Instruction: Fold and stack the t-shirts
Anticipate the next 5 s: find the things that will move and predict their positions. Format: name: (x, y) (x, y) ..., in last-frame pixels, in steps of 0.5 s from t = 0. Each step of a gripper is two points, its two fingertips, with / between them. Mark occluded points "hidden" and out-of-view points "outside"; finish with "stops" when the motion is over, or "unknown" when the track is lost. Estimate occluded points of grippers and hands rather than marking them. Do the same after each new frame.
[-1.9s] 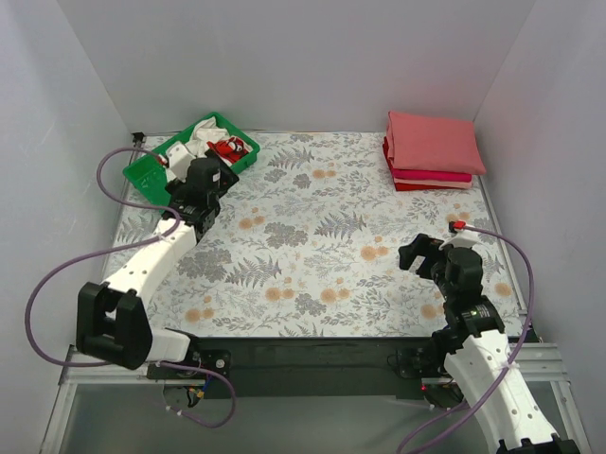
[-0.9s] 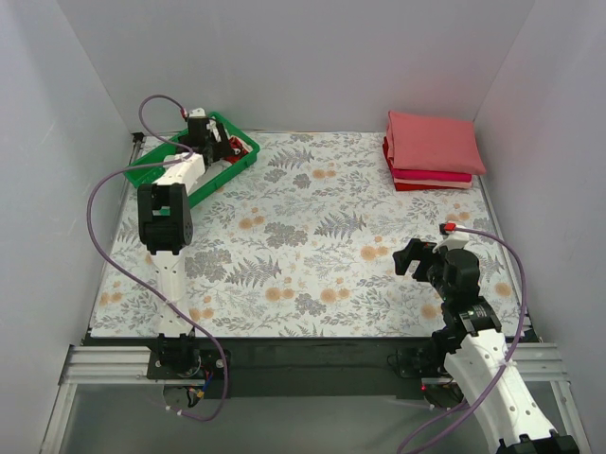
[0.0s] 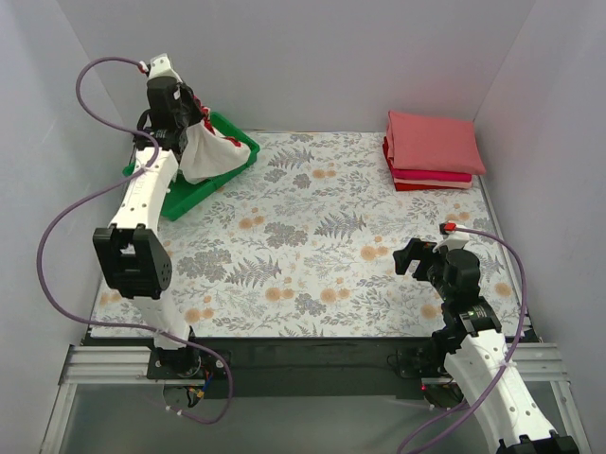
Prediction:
white t-shirt with red Coca-Cola print: (210, 148) (268, 172) (337, 206) (343, 235) (336, 239) (336, 239) (336, 239) (332, 241) (329, 243) (329, 244) (332, 232)
robot's left gripper: (197, 106)/(200, 105) (257, 90)/(261, 89) (348, 144)/(351, 146) (310, 181)/(313, 182) (266, 188)/(286, 184) (270, 251)/(294, 243) (293, 277)/(307, 273) (296, 274)/(298, 273) (289, 280)/(290, 279) (288, 280)/(290, 280) (284, 263)/(286, 263)
robot's right gripper: (395, 252)/(425, 254) (396, 252)/(425, 254) (397, 251)/(426, 253) (396, 253)/(425, 255) (394, 258)/(423, 261) (400, 255)/(429, 260) (404, 257)/(434, 264) (410, 254)/(440, 264) (392, 248)/(414, 255) (389, 250)/(401, 253) (403, 234)/(403, 234)

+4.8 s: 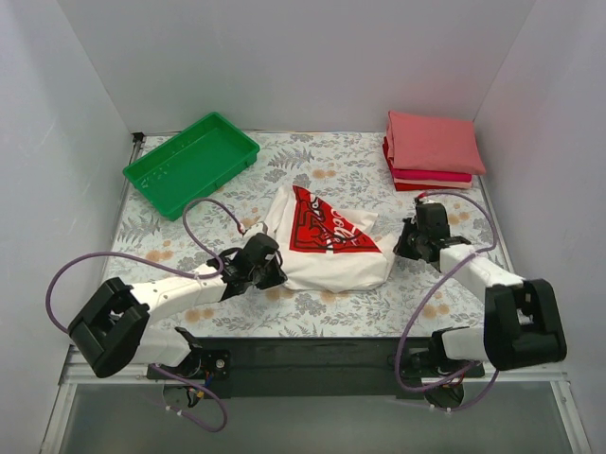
white t-shirt with red Coca-Cola print: (329, 244) (333, 219) (334, 204) (327, 190) (322, 177) (323, 182) (325, 207) (325, 208) (324, 208) (320, 211) (317, 216)
robot's left gripper: (284, 277)/(286, 276) (276, 195)/(278, 194) (257, 138)/(260, 138) (268, 103)/(271, 103) (255, 50)/(258, 50) (269, 220)/(284, 220) (255, 263)/(275, 254) (270, 301)/(287, 293) (269, 286)/(271, 285) (227, 286)/(252, 276) (226, 312)/(255, 294)
robot's right gripper: (396, 248)/(396, 248) (441, 184)/(441, 184) (498, 134)/(498, 134) (485, 89)/(485, 89) (465, 47)/(465, 47) (441, 205)/(441, 205) (429, 224)/(465, 231) (405, 238)/(437, 241) (380, 245)/(406, 245) (375, 255)/(400, 256) (380, 253)/(408, 255)

